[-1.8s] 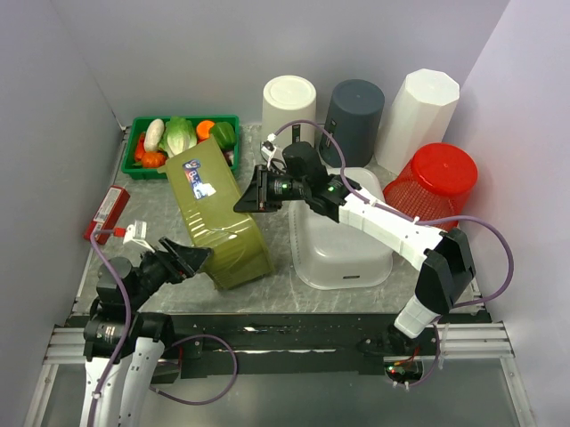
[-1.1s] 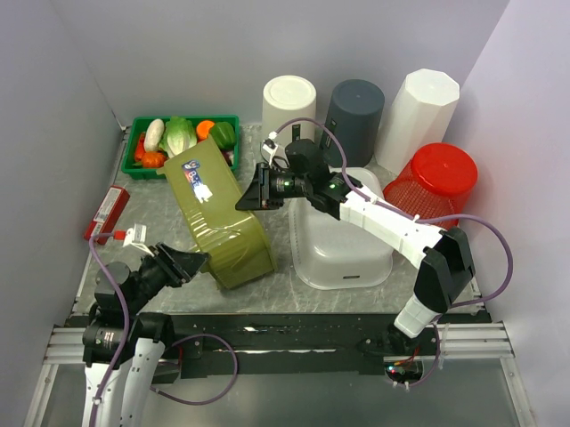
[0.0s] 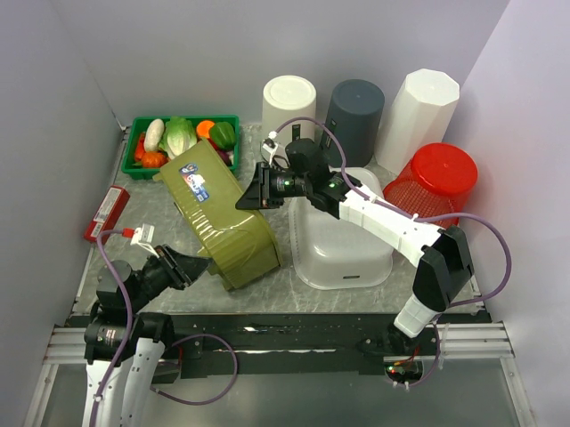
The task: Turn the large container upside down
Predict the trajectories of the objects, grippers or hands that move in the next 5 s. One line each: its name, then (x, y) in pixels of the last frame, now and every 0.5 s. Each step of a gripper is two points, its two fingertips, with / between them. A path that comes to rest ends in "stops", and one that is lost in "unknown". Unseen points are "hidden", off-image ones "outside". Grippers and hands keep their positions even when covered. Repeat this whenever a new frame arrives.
olive green slotted basket: (221, 215) (221, 215) (221, 215) (220, 214) (217, 214) (209, 219) (210, 222) (213, 222) (214, 225) stops
robot's left gripper: (209, 259)/(212, 259) (207, 256)/(211, 255) (210, 254)/(211, 254) (210, 250)/(210, 250) (210, 237)/(210, 237) (215, 232)/(215, 232) (223, 241)/(223, 241) (227, 243)/(227, 243) (227, 243)/(229, 243) (222, 242)/(230, 241) (174, 227)/(200, 217)
robot's right gripper: (237, 207)/(241, 207) (236, 208)/(240, 208) (236, 208)/(240, 208) (234, 209)/(242, 210) (251, 201)/(258, 201) (259, 208)/(261, 208) (266, 247)/(268, 247) (272, 250)/(272, 250) (273, 251)/(273, 251) (272, 250)/(274, 250) (261, 248)/(276, 247)

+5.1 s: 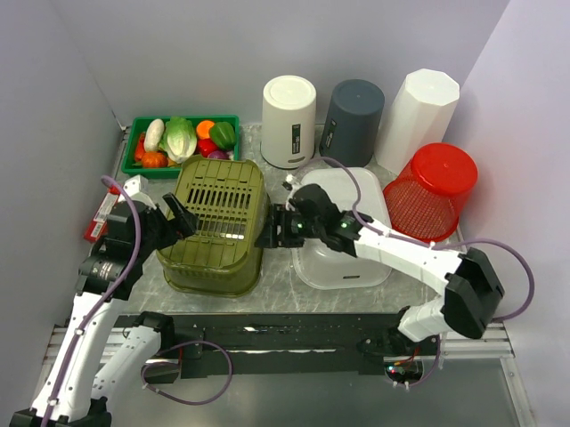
olive green slotted basket: (216, 227) (215, 227) (215, 227) (219, 227) (229, 228) stops
robot's left gripper: (167, 229)/(196, 217) (158, 219)/(189, 208) (153, 217)/(183, 205) (167, 225)/(196, 215) (181, 231)/(206, 222) (181, 235)/(206, 226) (155, 227)/(182, 214) (140, 222)/(168, 206) (130, 221)/(159, 205) stops
robot's right gripper: (255, 243)/(272, 243) (243, 233)/(262, 235) (243, 233)/(263, 236) (243, 234)/(264, 236) (253, 234)/(274, 236) (263, 232)/(285, 231) (297, 210)/(322, 207) (343, 209)/(376, 212) (328, 236)/(356, 228) (339, 225)/(370, 218) (346, 221)/(378, 217)

